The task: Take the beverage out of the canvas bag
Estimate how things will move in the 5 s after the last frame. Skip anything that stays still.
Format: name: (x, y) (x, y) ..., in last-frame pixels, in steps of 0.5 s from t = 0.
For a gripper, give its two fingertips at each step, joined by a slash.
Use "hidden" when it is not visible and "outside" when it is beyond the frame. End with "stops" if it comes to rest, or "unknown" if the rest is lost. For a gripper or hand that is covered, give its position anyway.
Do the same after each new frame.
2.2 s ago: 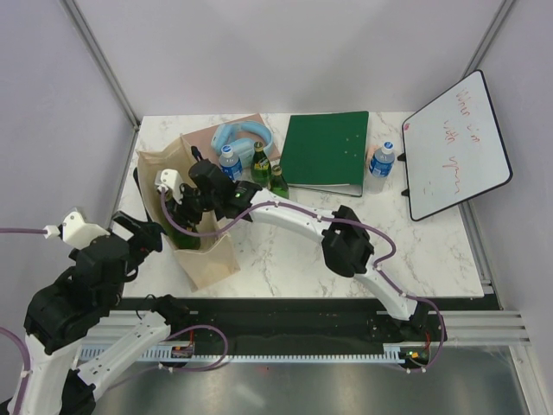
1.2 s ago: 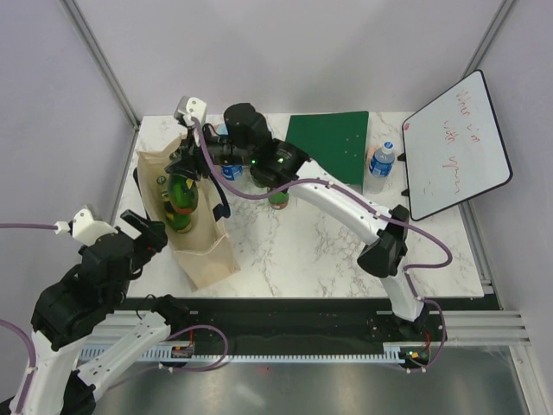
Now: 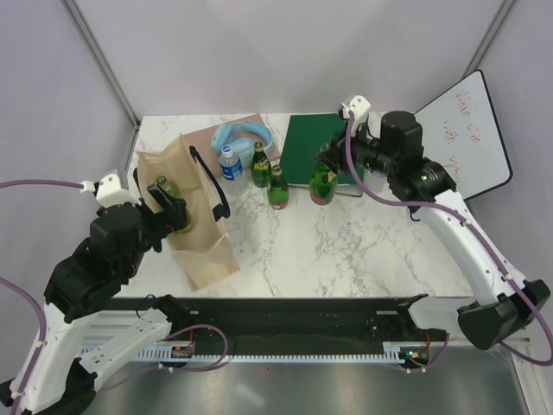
green bottle with red label: (323, 181) (329, 204) (321, 203) (310, 201) (308, 196) stops
green bottle with yellow label: (177, 215) (177, 215) (177, 215) (177, 215) (177, 215) (177, 215) (177, 215) (177, 215) (177, 215) (177, 215) (173, 204)
robot's left gripper: (152, 214)/(183, 200) (156, 210)/(187, 198) (160, 213)/(191, 202) (163, 212)/(195, 202) (169, 211)/(200, 201) (182, 207)/(215, 200) (159, 202)/(188, 188) (153, 201)/(172, 190) (161, 202)/(173, 196) (163, 201)/(172, 197) (156, 190)/(166, 187)
robot's right gripper: (316, 153)/(323, 146) (331, 192)/(338, 186) (319, 184)/(325, 178) (303, 184)/(309, 178) (297, 179)/(309, 164) (302, 169)/(322, 145) (312, 190)/(329, 167) (314, 197)/(332, 175) (316, 197)/(334, 176) (316, 196)/(335, 175) (312, 196)/(328, 175)

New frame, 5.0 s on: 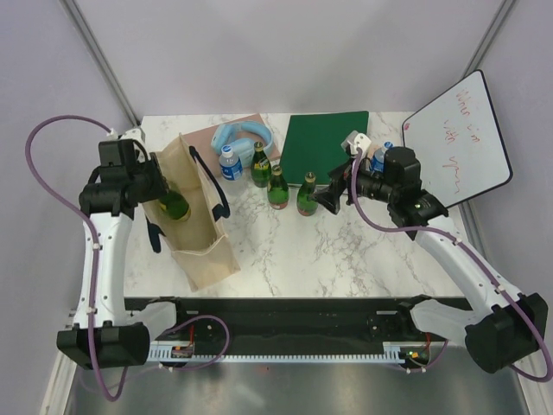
green bottle with yellow label: (173, 203) (174, 193) (173, 181) (190, 177) (241, 185) (297, 202) (337, 212) (346, 203) (344, 196) stops
robot's left gripper: (156, 189)/(166, 187) (153, 177)/(164, 174) (147, 152)/(158, 151) (162, 146)/(173, 145) (223, 147)/(232, 150) (294, 166)/(302, 171) (342, 186)/(348, 193) (353, 182)/(360, 189) (354, 180)/(360, 187) (351, 157)/(370, 176) (315, 124)/(346, 144)
robot's right gripper: (312, 196)/(327, 174) (289, 190)/(298, 166) (289, 185)/(298, 161) (310, 169)/(324, 148) (334, 156)/(354, 139) (362, 145)/(388, 131) (399, 132)/(432, 129) (405, 130)/(437, 130) (404, 133)/(436, 134) (400, 136)/(431, 135) (390, 141)/(417, 136)

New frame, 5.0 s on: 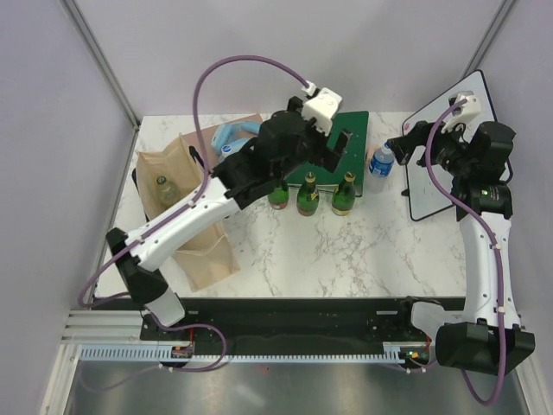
clear glass bottle: (170, 195) hidden (170, 195) (170, 195) (170, 195) (170, 195) (171, 195) (174, 187) (180, 191) (184, 184) (199, 178)
robot's left gripper: (315, 124)/(346, 144) (210, 147)/(244, 147) (166, 179)/(192, 164) (159, 192)/(181, 178) (155, 186)/(174, 175) (152, 188)/(167, 179) (158, 184)/(166, 180) (156, 172)/(165, 170) (161, 171)/(171, 170) (163, 156)/(173, 157) (180, 145)/(190, 148)
robot's right gripper: (389, 141)/(417, 136) (376, 162)/(398, 152) (359, 171)/(379, 159) (354, 171)/(375, 160) (355, 171)/(376, 159) (356, 172)/(377, 160) (356, 173)/(377, 161) (349, 176)/(368, 163) (331, 181)/(347, 164) (331, 174)/(346, 157) (332, 173)/(349, 156)

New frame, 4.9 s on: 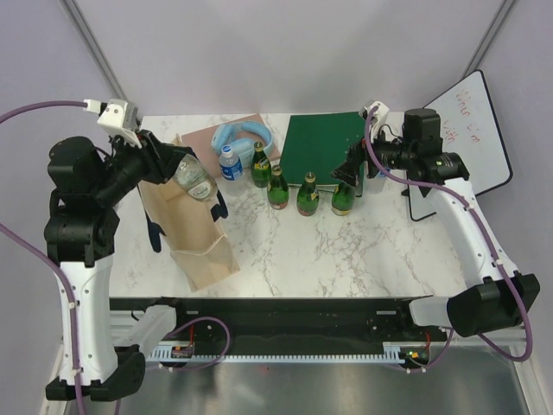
clear glass bottle: (194, 177) (241, 188) (290, 205) (338, 228) (365, 230) (374, 226) stops
robot's left gripper: (176, 146)/(185, 148) (236, 152)/(244, 157) (293, 172)/(299, 179) (349, 202)/(354, 209) (376, 209)/(381, 216) (386, 204)/(391, 211) (387, 195)/(400, 212) (359, 185)/(379, 207) (263, 162)/(293, 174) (180, 185)/(212, 178) (160, 209)/(190, 194)
robot's right gripper: (332, 173)/(348, 156) (341, 172)/(359, 155) (351, 173)/(371, 157) (380, 153)/(409, 146) (393, 146)/(424, 143) (395, 147)/(426, 145) (394, 147)/(424, 145) (385, 143)/(413, 135) (358, 159)/(378, 148) (269, 215)/(272, 190) (206, 232)/(205, 228)

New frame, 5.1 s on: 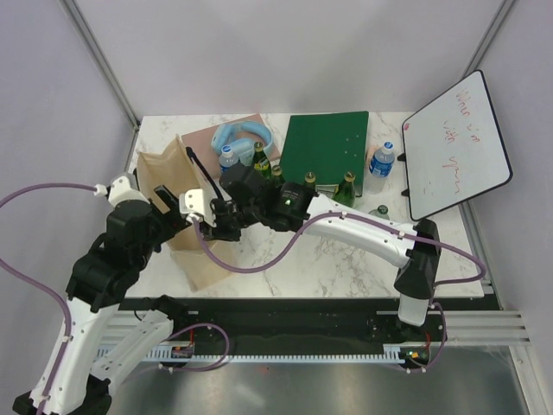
beige canvas bag: (188, 214) (179, 218) (182, 217) (183, 217) (188, 213) (188, 205) (170, 200) (165, 185) (159, 181) stops
robot's left gripper: (161, 221)/(188, 205) (166, 242)/(188, 226) (136, 229)/(158, 210) (155, 244)/(180, 226) (178, 228)/(178, 228) (168, 229)/(168, 229) (167, 218)/(167, 218) (158, 179)/(158, 179) (140, 182)/(158, 161) (129, 184)/(155, 166) (109, 173)/(145, 166)
robot's right gripper: (205, 239)/(204, 235) (210, 268)/(209, 266) (213, 255)/(212, 245) (211, 251)/(210, 238) (218, 261)/(217, 258) (222, 277)/(220, 265) (231, 195)/(234, 159) (284, 177)/(296, 151) (306, 172)/(321, 149) (361, 123)/(395, 117) (398, 103)/(438, 104)

